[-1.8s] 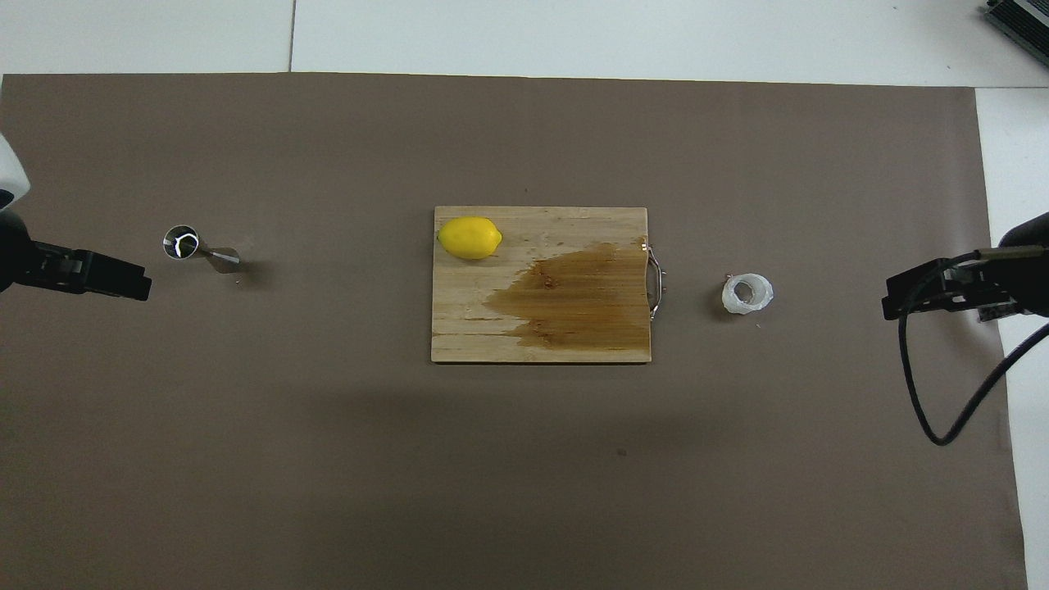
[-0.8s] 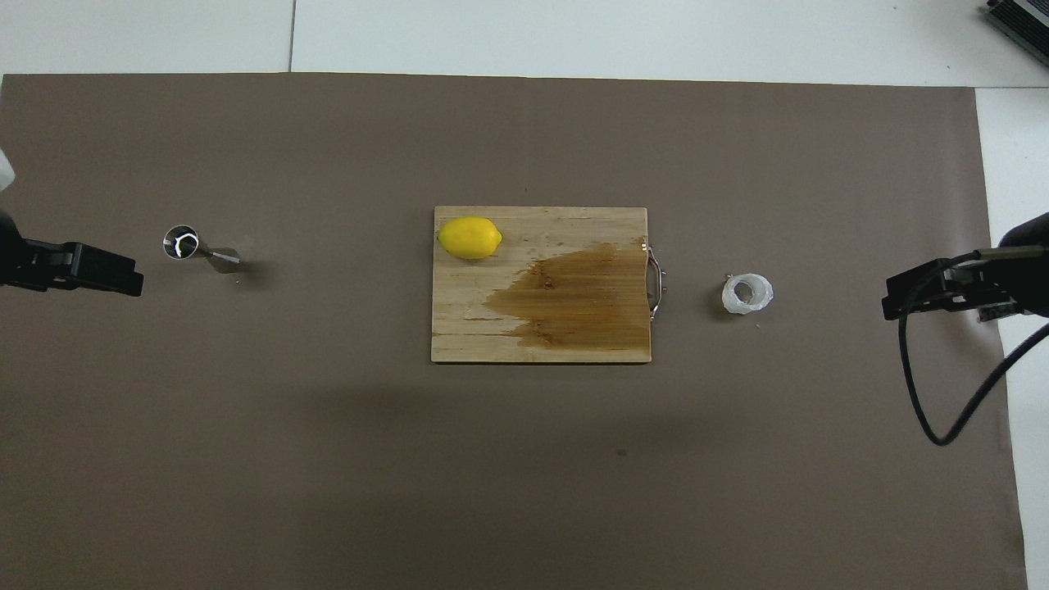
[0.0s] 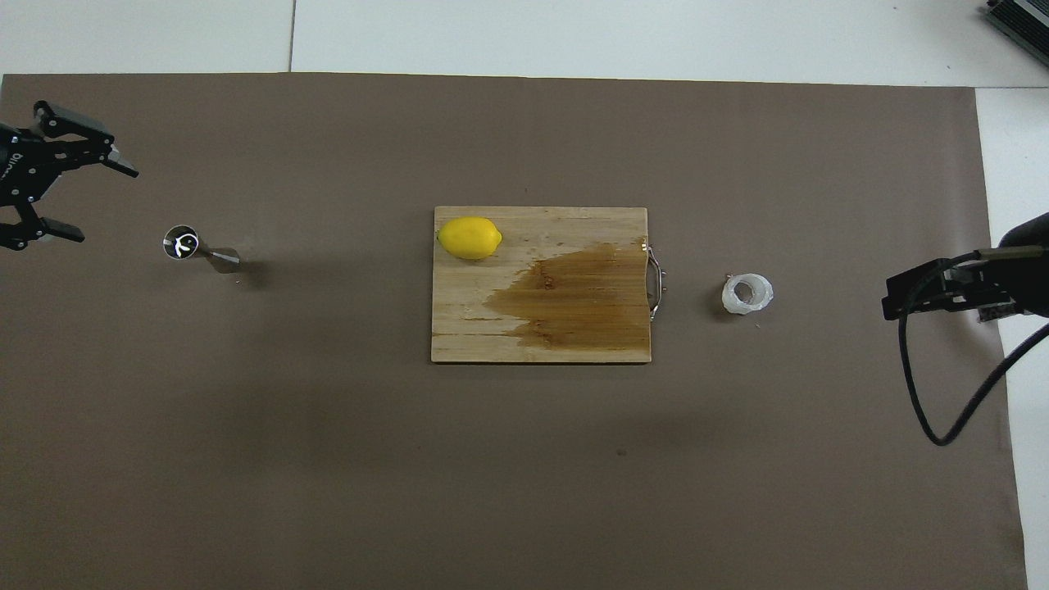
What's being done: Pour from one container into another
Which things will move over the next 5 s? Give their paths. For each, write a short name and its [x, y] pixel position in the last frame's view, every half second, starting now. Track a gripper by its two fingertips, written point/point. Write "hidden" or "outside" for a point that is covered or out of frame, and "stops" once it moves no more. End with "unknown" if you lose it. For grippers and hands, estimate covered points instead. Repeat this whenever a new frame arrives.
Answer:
robot's left gripper: [126, 172]/[75, 231] [115, 165]/[84, 228] [109, 176]/[93, 238] [119, 199]/[109, 260] [148, 233]/[149, 290] [162, 243]/[174, 295] [167, 244]/[181, 295] [179, 237]/[197, 287] [191, 229]/[210, 280] [201, 231]/[222, 283] [217, 244]/[223, 259]

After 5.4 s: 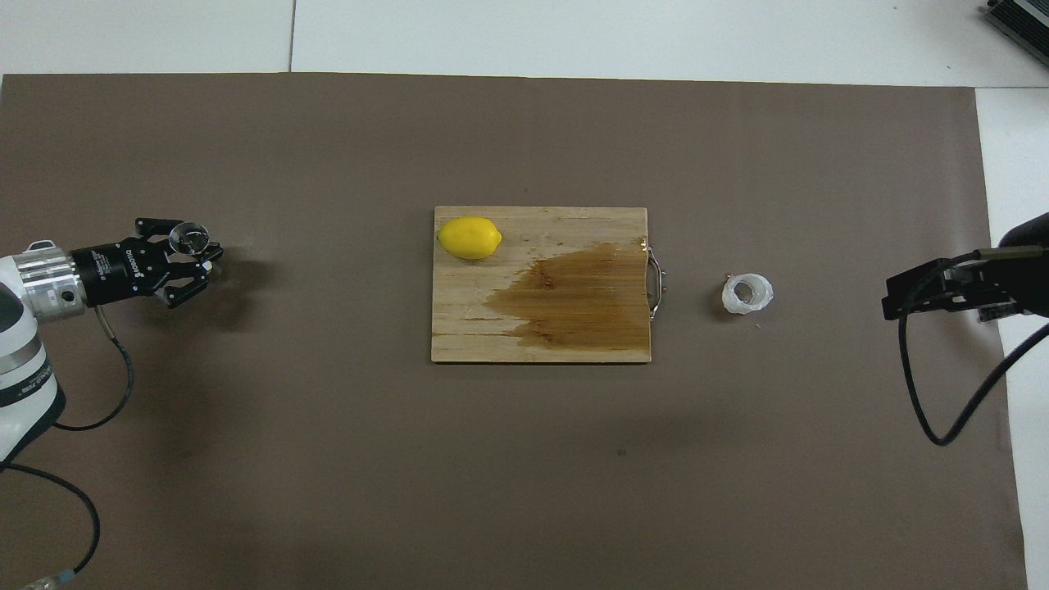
metal jigger: [197, 244] [229, 236] [295, 228] [372, 222] [438, 230] [493, 249] [531, 261] [547, 258] stops
robot's left gripper: [218, 243]/[220, 249] [249, 230]/[251, 236] [330, 209]/[333, 216] [407, 209]/[410, 216] [466, 212]/[470, 218] [516, 235]/[520, 241] [556, 248]/[560, 254] [565, 240]/[569, 246] [568, 243]/[572, 249] [567, 242]/[571, 251] [553, 227]/[575, 268]

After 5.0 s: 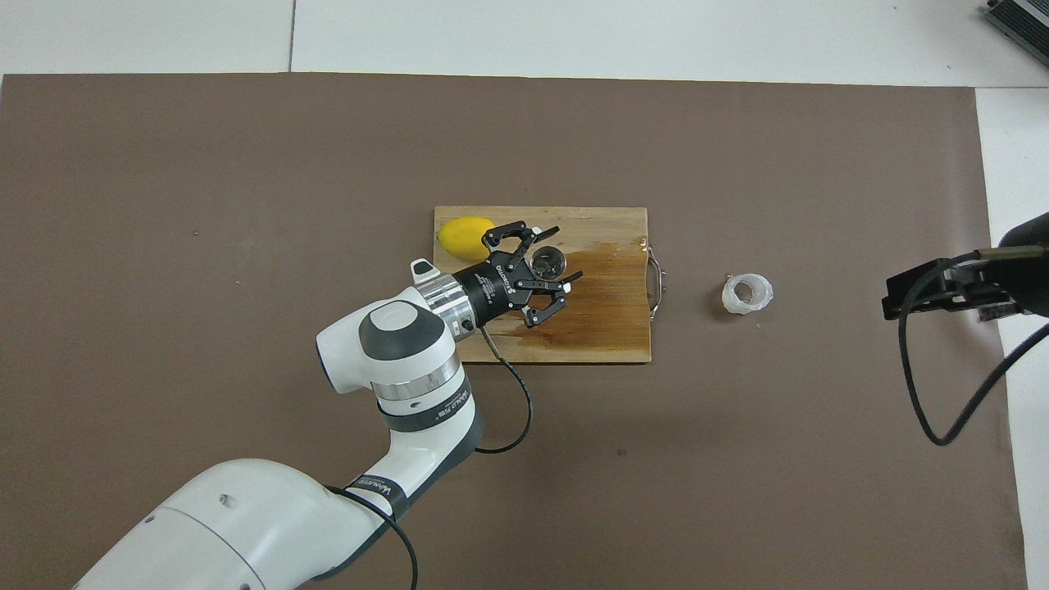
robot's left gripper: [554, 228]/[575, 266] [531, 218]/[561, 271] [518, 221]/[544, 276] [512, 242]/[529, 300] [491, 229]/[498, 288] [469, 219]/[467, 277] [464, 228]/[441, 278] [413, 256]/[365, 289] [290, 260]/[223, 272] [179, 243]/[95, 249] [148, 248]/[55, 251]
robot's right gripper: [981, 310]/[891, 309] [981, 310]/[891, 309] [981, 310]/[891, 309] [981, 310]/[891, 309] [983, 310]/[892, 309] [990, 313]/[901, 316] [980, 299]/[917, 343] [927, 261]/[903, 328] [843, 246]/[842, 309] [778, 261]/[780, 319] [749, 268]/[754, 324]

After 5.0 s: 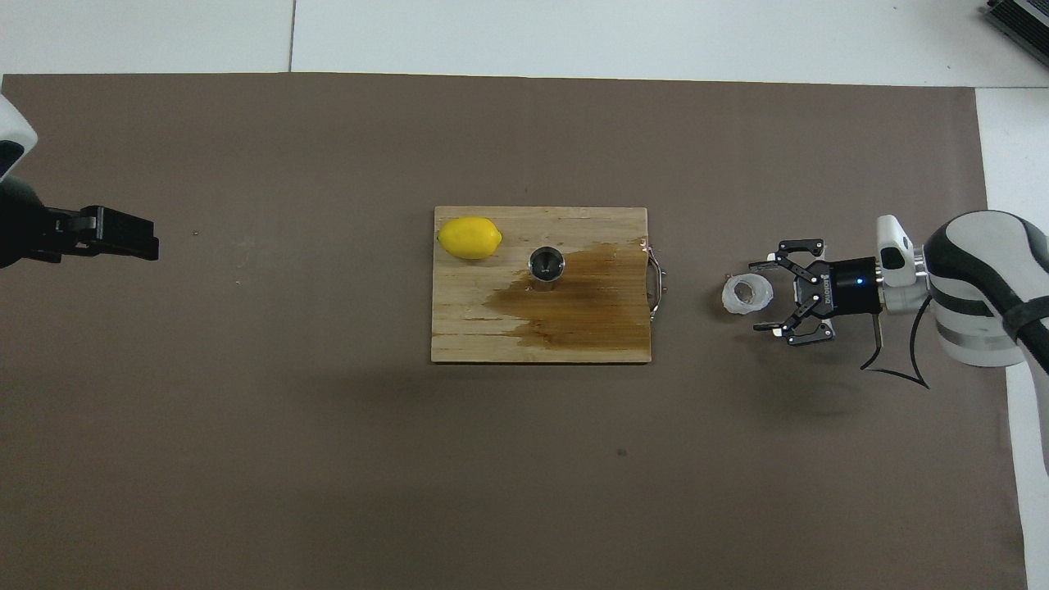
small translucent cup: [747, 293] [741, 293] [739, 282] [679, 252] [618, 245] [583, 254] [580, 260] [572, 264] stops
robot's left gripper: [146, 247]/[54, 250] [162, 259]/[70, 258] [146, 264]/[53, 263] [151, 272]/[58, 268] stops
robot's right gripper: [750, 268]/[755, 324] [719, 267]/[724, 319] [711, 271]/[713, 295] [650, 250]/[649, 267] [594, 250]/[592, 268] [576, 254]/[573, 272] stops

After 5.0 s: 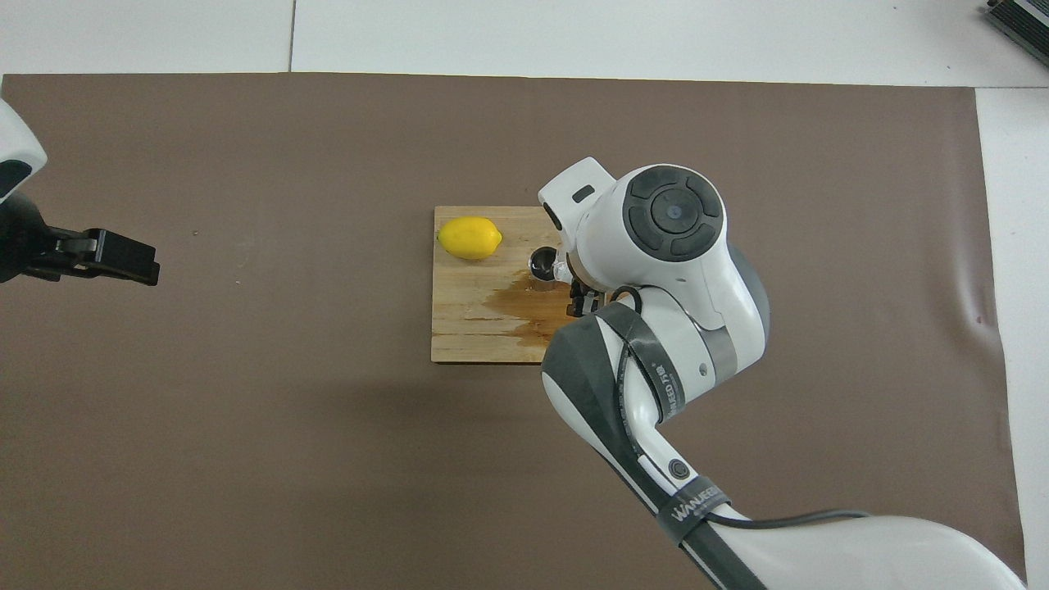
small translucent cup: [569, 265] [572, 264] [572, 251] [622, 225] [684, 247] [740, 279] [756, 290] [761, 292] [752, 291] stops
robot's right gripper: [581, 258]/[578, 276] [583, 257]/[580, 274] [569, 253]/[566, 270] [614, 228]/[612, 245] [682, 238]/[682, 255] [721, 276]/[723, 292] [726, 285]/[728, 300] [730, 286]/[731, 301] [724, 276]/[726, 306] [729, 263]/[734, 319] [759, 267]/[768, 324]

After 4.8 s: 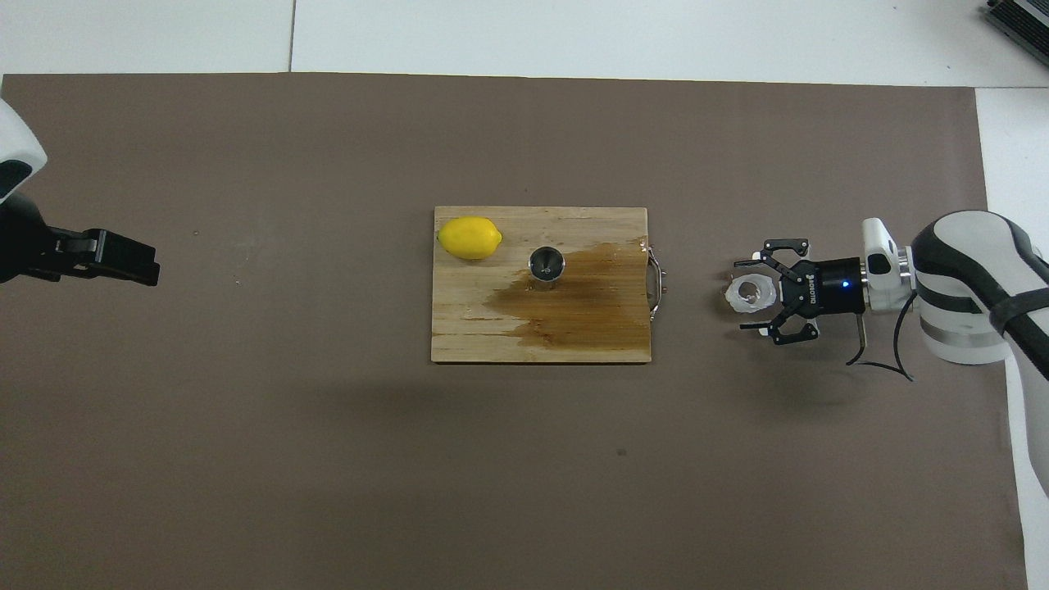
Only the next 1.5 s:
robot's right gripper: [736, 267]/[742, 323] [794, 261]/[806, 321] [835, 253]/[829, 314] [851, 258]/[812, 306]

